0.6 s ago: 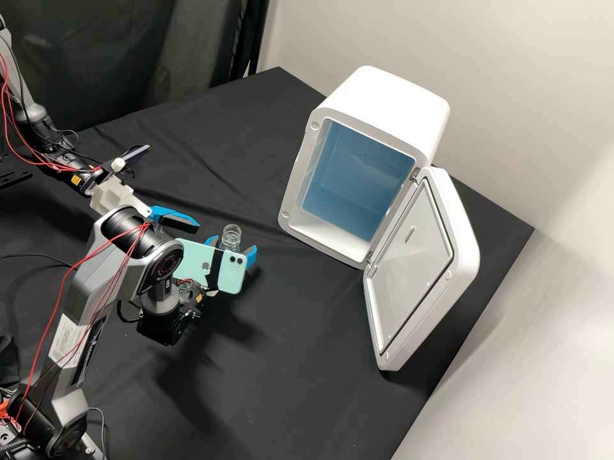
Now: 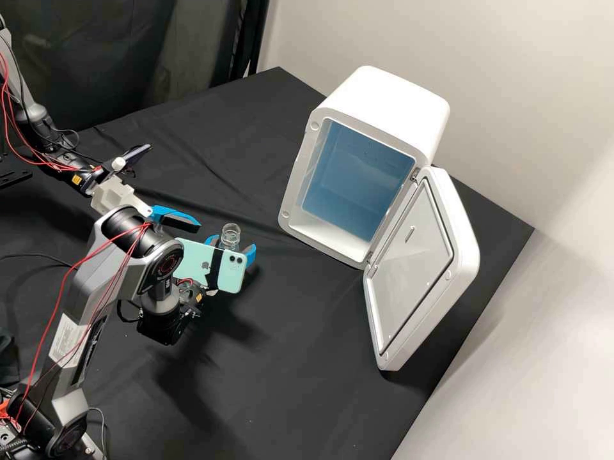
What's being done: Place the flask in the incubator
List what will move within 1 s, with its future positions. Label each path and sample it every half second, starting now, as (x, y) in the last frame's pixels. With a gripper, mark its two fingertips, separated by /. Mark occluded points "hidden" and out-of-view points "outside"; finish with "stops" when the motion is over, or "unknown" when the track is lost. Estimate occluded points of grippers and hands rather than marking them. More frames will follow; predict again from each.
robot's left gripper: (145, 262)/(192, 224) (145, 260)/(192, 222) (161, 251)/(202, 212)

